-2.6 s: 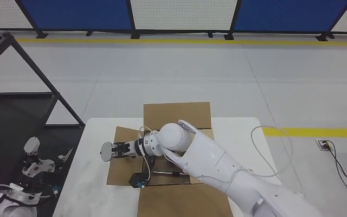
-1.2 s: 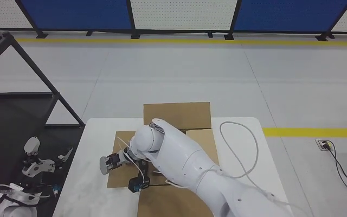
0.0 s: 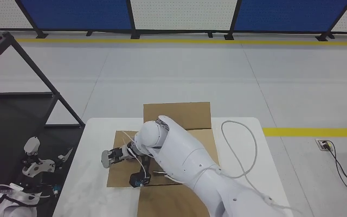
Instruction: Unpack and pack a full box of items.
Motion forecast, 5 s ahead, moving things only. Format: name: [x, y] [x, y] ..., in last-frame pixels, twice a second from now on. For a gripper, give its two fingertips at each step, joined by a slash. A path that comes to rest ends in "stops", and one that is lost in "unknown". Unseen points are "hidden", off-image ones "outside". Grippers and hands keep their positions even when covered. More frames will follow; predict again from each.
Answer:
robot's left gripper: [31, 138]/[73, 148] [31, 138]/[73, 148] [31, 138]/[73, 148] [31, 138]/[73, 148] [31, 138]/[73, 148] [31, 138]/[73, 148] [16, 136]/[62, 143] [16, 135]/[62, 143] [16, 135]/[62, 143] [16, 135]/[62, 143] [39, 132]/[81, 146]
robot's right gripper: [133, 158]/[100, 161] [128, 145]/[99, 146] [129, 140]/[107, 139] [130, 157]/[101, 159] [137, 161]/[105, 163] [134, 163]/[102, 166] [136, 164]/[104, 166] [135, 163]/[102, 165] [129, 146]/[100, 145] [135, 136]/[114, 132] [142, 125]/[130, 124]

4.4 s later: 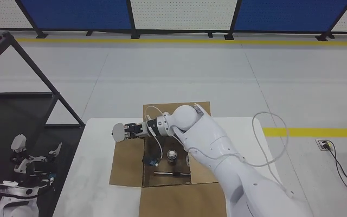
robot's left gripper: [16, 135]/[62, 143] [29, 132]/[74, 145] [71, 127]/[100, 146] [70, 127]/[100, 146] [70, 127]/[100, 146] [49, 126]/[89, 143] [78, 126]/[105, 144] [133, 134]/[140, 151] [143, 134]/[148, 150] [157, 132]/[155, 150] [186, 146]/[172, 162]
robot's right gripper: [135, 137]/[112, 134] [140, 127]/[127, 125] [156, 122]/[150, 123] [156, 122]/[150, 123] [156, 122]/[150, 123] [157, 114]/[152, 117] [183, 107]/[184, 110] [215, 120]/[223, 123] [234, 134]/[239, 132] [234, 137]/[240, 135] [240, 143]/[248, 138]

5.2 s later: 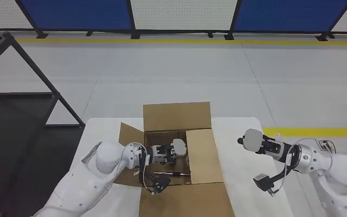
robot's left gripper: [186, 146]/[172, 161] [188, 143]/[179, 160] [195, 140]/[186, 159] [200, 139]/[191, 158] [205, 135]/[196, 152] [216, 131]/[204, 148] [230, 128]/[216, 145] [239, 129]/[223, 146] [237, 125]/[223, 143] [224, 113]/[218, 132] [183, 110]/[187, 127]
robot's right gripper: [238, 142]/[245, 137] [235, 142]/[241, 136] [236, 144]/[242, 139] [235, 150]/[240, 144] [230, 156]/[232, 151] [230, 168]/[234, 173] [234, 175]/[241, 188] [242, 172]/[257, 185] [240, 166]/[239, 166] [243, 159]/[240, 153] [241, 153]/[238, 143]

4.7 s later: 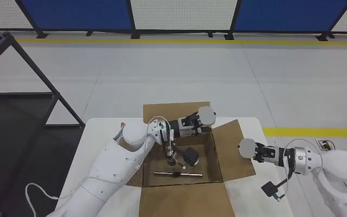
robot's left gripper: [214, 113]/[209, 131] [158, 113]/[170, 129] [108, 123]/[143, 133] [106, 124]/[142, 133] [106, 124]/[142, 133] [106, 124]/[142, 133] [106, 124]/[142, 133] [106, 124]/[142, 133] [97, 122]/[135, 131] [88, 121]/[128, 130] [88, 121]/[128, 130]
robot's right gripper: [243, 155]/[239, 146] [240, 153]/[240, 140] [239, 154]/[247, 140] [236, 160]/[247, 144] [232, 165]/[240, 147] [229, 165]/[236, 147] [231, 147]/[241, 133] [232, 136]/[238, 132] [220, 139]/[216, 136] [209, 142]/[200, 135] [217, 149]/[220, 136]

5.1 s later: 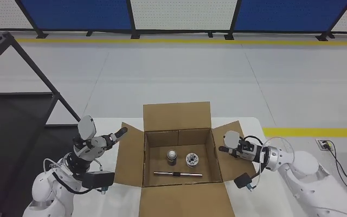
robot's left gripper: [88, 121]/[128, 130] [88, 121]/[128, 130] [88, 121]/[128, 130] [88, 121]/[128, 130] [88, 121]/[128, 130] [88, 121]/[128, 130] [69, 123]/[113, 130] [57, 128]/[102, 134] [64, 128]/[102, 138] [75, 138]/[106, 150] [83, 139]/[111, 152]
robot's right gripper: [219, 150]/[225, 137] [224, 153]/[237, 138] [226, 152]/[245, 138] [227, 150]/[250, 136] [226, 144]/[249, 130] [218, 140]/[227, 133] [215, 142]/[205, 141] [213, 145]/[192, 144] [204, 152]/[180, 156] [202, 149]/[171, 160] [198, 151]/[168, 159]

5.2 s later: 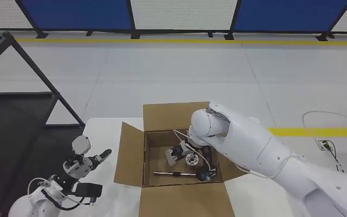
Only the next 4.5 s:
robot's left gripper: [84, 139]/[111, 152] [77, 136]/[107, 149] [79, 134]/[106, 147] stops
robot's right gripper: [196, 153]/[166, 160] [196, 158]/[166, 162] [203, 157]/[172, 152] [198, 155]/[167, 146] [194, 155]/[163, 151] [189, 147]/[156, 138] [206, 161]/[175, 141] [208, 163]/[178, 143] [189, 164]/[172, 132] [189, 165]/[174, 133]

